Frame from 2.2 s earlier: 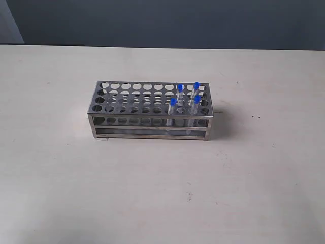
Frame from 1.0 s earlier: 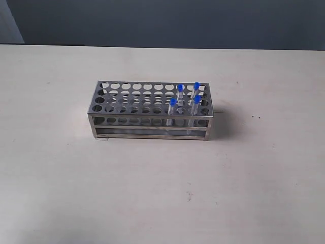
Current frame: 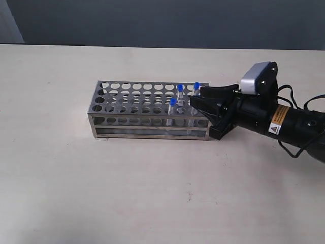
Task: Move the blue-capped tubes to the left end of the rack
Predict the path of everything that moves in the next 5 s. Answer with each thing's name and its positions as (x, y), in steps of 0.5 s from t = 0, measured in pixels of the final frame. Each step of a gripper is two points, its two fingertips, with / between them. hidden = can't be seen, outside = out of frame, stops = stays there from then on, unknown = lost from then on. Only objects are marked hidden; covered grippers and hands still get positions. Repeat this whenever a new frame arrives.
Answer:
blue-capped clear tube: (193, 115) (191, 115) (194, 90) (197, 66) (135, 60) (99, 63) (101, 75) hidden (106, 90) stops
robot's right gripper: (191, 101)/(201, 91) (186, 104)/(196, 94) (186, 103)/(190, 100) (189, 56)/(193, 52) (107, 12)/(112, 7) (85, 53)/(90, 49) (91, 67)/(96, 63) (92, 51)/(105, 43) (149, 59)/(162, 48) (157, 96)/(169, 86) (159, 104)/(171, 96)

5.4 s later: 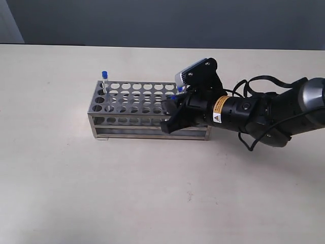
blue-capped clear tube: (171, 114) (156, 56) (100, 65) (100, 76) (100, 80) (104, 95) stops
robot's right gripper: (163, 105)/(168, 102) (146, 45)/(152, 41) (86, 53)/(91, 49) (85, 61)/(90, 57) (88, 65)/(93, 62) (88, 79)/(100, 70) (106, 7)/outside (161, 56)/(175, 48) (163, 76)/(176, 69) (167, 81)/(179, 75) (166, 83)/(179, 76)

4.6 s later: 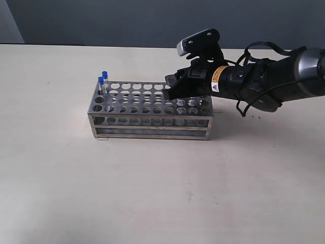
blue-capped clear tube: (193, 100) (193, 100) (193, 100) (193, 100) (194, 99) (167, 93) (132, 86) (98, 78) hidden (104, 106) (104, 106)
robot's right gripper: (167, 81)/(179, 75) (165, 83)/(178, 76) (170, 59)/(188, 48) (196, 68)/(214, 61) (188, 87)/(205, 81) (194, 74)/(200, 71) (138, 20)/(145, 16) (86, 66)/(92, 61) (92, 86)/(97, 81) (93, 84)/(106, 74) (153, 28)/(169, 20)

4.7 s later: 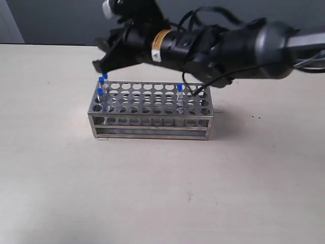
blue-capped clear tube: (180, 102) hidden hidden hidden (167, 46) (96, 59) (92, 83) (91, 96) hidden hidden hidden
robot's right gripper: (99, 41)/(114, 32) (167, 64)/(182, 57) (171, 88)/(187, 80) (173, 88)/(188, 81) (161, 39)/(167, 35) (83, 43)/(90, 38) (74, 76)/(80, 71) (74, 83)/(80, 78) (75, 76)/(81, 71) (80, 78)/(87, 73) (85, 91)/(91, 87)

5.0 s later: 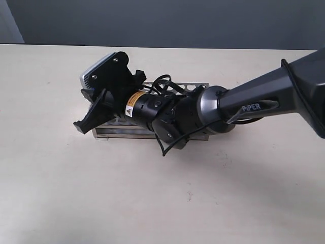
robot's right gripper: (85, 91)/(91, 87) (85, 99)/(97, 90) outside (282, 8)/(282, 7) (304, 35)/(304, 35) outside outside outside stops

